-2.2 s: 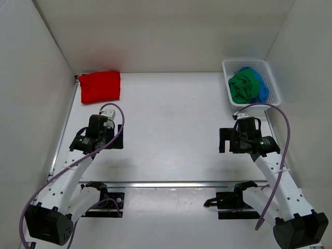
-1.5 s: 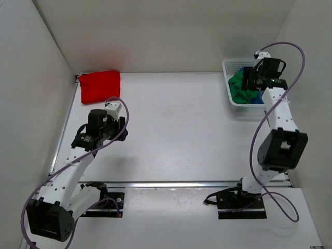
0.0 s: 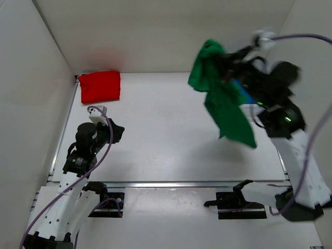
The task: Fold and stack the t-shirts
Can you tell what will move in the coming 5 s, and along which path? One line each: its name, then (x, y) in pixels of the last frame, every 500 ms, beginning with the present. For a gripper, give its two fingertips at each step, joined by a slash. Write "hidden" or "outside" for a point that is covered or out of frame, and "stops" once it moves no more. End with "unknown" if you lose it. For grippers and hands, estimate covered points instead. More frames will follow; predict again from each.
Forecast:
green t-shirt: (223, 96) (175, 133) (172, 140) (171, 140) (166, 127) (158, 98) (158, 107) (155, 121) (154, 136) (158, 136) (156, 131)
robot's left gripper: (119, 127)/(124, 128) (118, 128)/(127, 128) (137, 134)/(150, 133) (156, 134)/(167, 135) (149, 123)/(149, 123) (111, 79)/(111, 79) (107, 81)/(107, 81) (69, 73)/(69, 73) (104, 76)/(104, 76) (122, 70)/(129, 68) (114, 103)/(124, 100)
robot's right gripper: (208, 57)/(208, 57) (177, 111)/(181, 109) (195, 166)/(199, 165) (181, 172)/(189, 171) (185, 157)/(185, 157) (235, 100)/(235, 100) (237, 107)/(237, 107) (260, 96)/(260, 96) (228, 101)/(228, 101) (212, 80)/(218, 81) (204, 110)/(210, 110)

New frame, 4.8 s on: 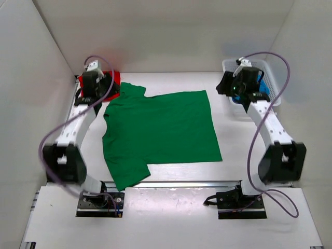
green t-shirt: (156, 131) (156, 131) (156, 131) (157, 130) (159, 127) (160, 126) stops
robot's left gripper: (111, 88)/(120, 85) (116, 133)/(125, 130) (120, 144)/(129, 141) (127, 122)/(136, 119) (137, 108)/(145, 106) (118, 114)/(128, 112) (109, 154)/(120, 151) (114, 154)/(119, 153) (124, 154)/(124, 154) (121, 151)/(121, 151) (120, 155)/(120, 155)
robot's right gripper: (216, 87)/(223, 88) (207, 141)/(214, 141) (208, 141)/(215, 142) (206, 137)/(213, 138) (211, 136)/(217, 138) (205, 131)/(212, 131) (210, 138)/(217, 139) (217, 142)/(228, 144) (216, 157)/(216, 157) (217, 155)/(218, 156) (216, 158)/(218, 159)

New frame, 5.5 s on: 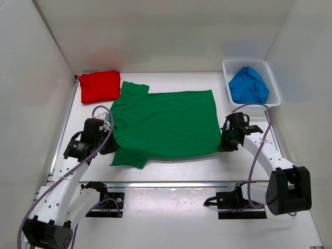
green t-shirt: (162, 124) (162, 120) (162, 116) (162, 116) (162, 126) (163, 140) stops
robot's left gripper: (119, 147)/(119, 147) (118, 132)/(118, 132) (114, 120)/(120, 118) (128, 116)/(129, 115) (133, 141)/(133, 141) (122, 133)/(130, 131) (112, 111)/(125, 107) (115, 104)/(126, 101) (121, 109)/(121, 109) stops
robot's right gripper: (219, 150)/(219, 150) (218, 135)/(218, 135) (213, 120)/(218, 121) (204, 121)/(204, 121) (202, 141)/(202, 141) (203, 149)/(206, 149) (201, 117)/(215, 119) (201, 105)/(216, 108) (200, 111)/(214, 114) (204, 109)/(209, 110) (206, 107)/(211, 108)

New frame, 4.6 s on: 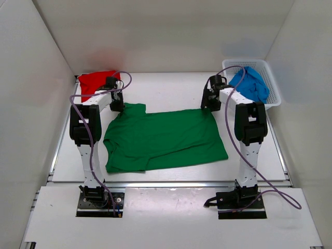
green t-shirt: (163, 140) (163, 139) (163, 140) (164, 146) (165, 149) (165, 149) (165, 149) (165, 140) (165, 130) (161, 128) (161, 128)
robot's left gripper: (122, 110)/(122, 110) (122, 111)/(122, 111) (117, 100)/(117, 100) (114, 125)/(114, 125) (113, 137)/(113, 137) (108, 140)/(113, 139) (113, 137)/(118, 136) (130, 142)/(134, 141) (158, 95)/(159, 95) (164, 93)/(166, 92) (155, 95)/(161, 93)
robot's right gripper: (203, 108)/(210, 110) (210, 108)/(210, 108) (211, 113)/(211, 113) (215, 123)/(215, 123) (217, 130)/(217, 130) (222, 134)/(223, 134) (219, 128)/(219, 128) (211, 135)/(211, 135) (185, 158)/(185, 158) (169, 164)/(169, 164) (168, 132)/(168, 132)

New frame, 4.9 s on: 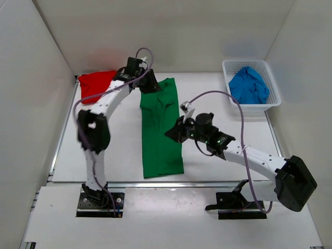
green t-shirt: (161, 128) (161, 128) (161, 128) (161, 128) (161, 129) (161, 116) (161, 115) (160, 116) (159, 120) (161, 118) (161, 117)
robot's left gripper: (157, 92)/(162, 90) (132, 171)/(140, 170) (139, 171)/(146, 170) (142, 171)/(142, 171) (144, 167)/(144, 167) (141, 111)/(146, 108) (138, 138)/(145, 134) (146, 143)/(146, 143) (143, 167)/(144, 167) (144, 108)/(147, 105) (136, 110)/(143, 103)
robot's right gripper: (165, 133)/(165, 133) (186, 161)/(193, 160) (180, 169)/(186, 169) (184, 174)/(184, 174) (182, 170)/(182, 170) (180, 109)/(183, 110) (183, 137)/(188, 138) (176, 142)/(176, 142) (181, 166)/(181, 166) (179, 107)/(182, 108) (186, 101)/(198, 105)

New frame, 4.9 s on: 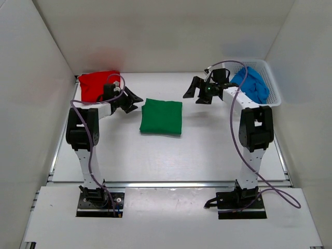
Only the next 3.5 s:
green t-shirt: (161, 117) (160, 117) (158, 116) (132, 99) (108, 84) (100, 80) (97, 83) (97, 86)
robot's left gripper: (137, 106)/(143, 99) (140, 117)/(152, 112) (143, 111)/(144, 111) (121, 75)/(123, 75) (96, 74)/(97, 74) (88, 71)/(89, 70) (74, 72)/(84, 66) (82, 90)/(94, 81)
robot's right gripper: (184, 97)/(195, 101) (197, 97)/(211, 100) (201, 95)/(215, 97) (206, 80)/(220, 82) (201, 83)/(214, 86) (195, 89)/(208, 92) (190, 90)/(204, 93) (190, 102)/(205, 105)

